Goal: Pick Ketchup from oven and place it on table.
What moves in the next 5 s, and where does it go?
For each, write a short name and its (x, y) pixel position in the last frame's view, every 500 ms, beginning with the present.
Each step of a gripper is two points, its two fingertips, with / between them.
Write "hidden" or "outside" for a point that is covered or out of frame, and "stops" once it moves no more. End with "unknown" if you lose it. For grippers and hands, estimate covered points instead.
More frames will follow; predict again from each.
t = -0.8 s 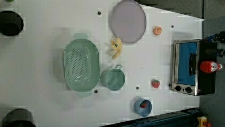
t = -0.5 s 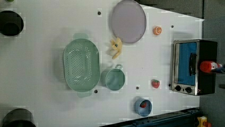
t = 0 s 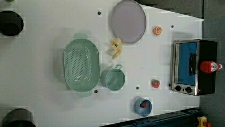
red ketchup bottle: (210, 67) (210, 67) (210, 67) (210, 67) (215, 65) (220, 64) (224, 63) hidden (186, 49) (163, 61) (154, 65)
black robot gripper: outside outside outside (215, 58)/(214, 75) outside outside outside outside (176, 51)/(190, 54) (152, 64)/(165, 68) (146, 65)/(157, 72)

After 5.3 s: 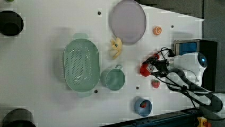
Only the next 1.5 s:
black robot gripper: (142, 64)/(152, 73) (145, 62)/(154, 73) (188, 47)/(189, 62) outside

